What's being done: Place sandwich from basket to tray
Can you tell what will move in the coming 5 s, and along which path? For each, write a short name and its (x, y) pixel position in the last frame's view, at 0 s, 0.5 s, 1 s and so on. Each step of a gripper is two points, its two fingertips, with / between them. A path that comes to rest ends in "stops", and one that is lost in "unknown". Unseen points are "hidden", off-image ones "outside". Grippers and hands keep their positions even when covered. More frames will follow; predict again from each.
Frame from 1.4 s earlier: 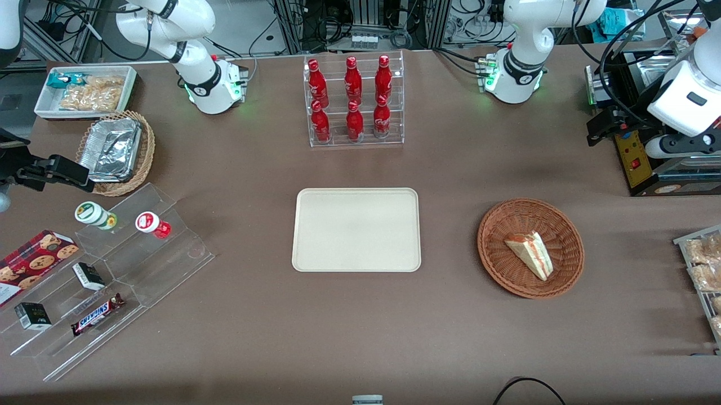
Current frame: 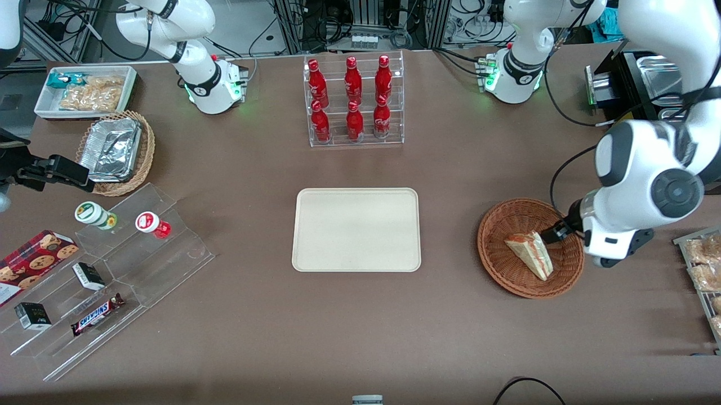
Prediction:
triangular sandwich: (531, 253) (531, 253) (531, 254) (524, 255) (469, 247) (398, 232) (381, 231) (364, 230) stops
gripper: (546, 234)/(574, 214) (528, 251)/(552, 230) (519, 250)/(540, 231) (521, 248)/(529, 241) (459, 233)/(468, 228) (382, 212)/(393, 210) (362, 212)/(372, 211) (355, 216)/(371, 215) (370, 233)/(403, 226) (462, 222)/(500, 215) (537, 180)/(578, 173)

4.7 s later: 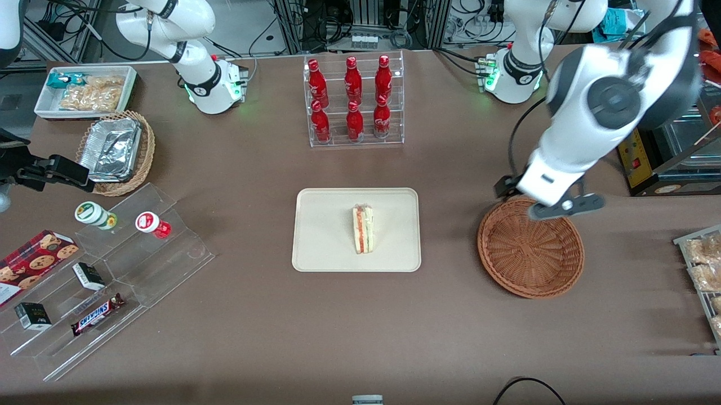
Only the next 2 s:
gripper: (504, 199)/(543, 193) (563, 173)/(604, 165) (611, 168)/(653, 160) (620, 167)/(665, 161) (622, 168)/(668, 162)

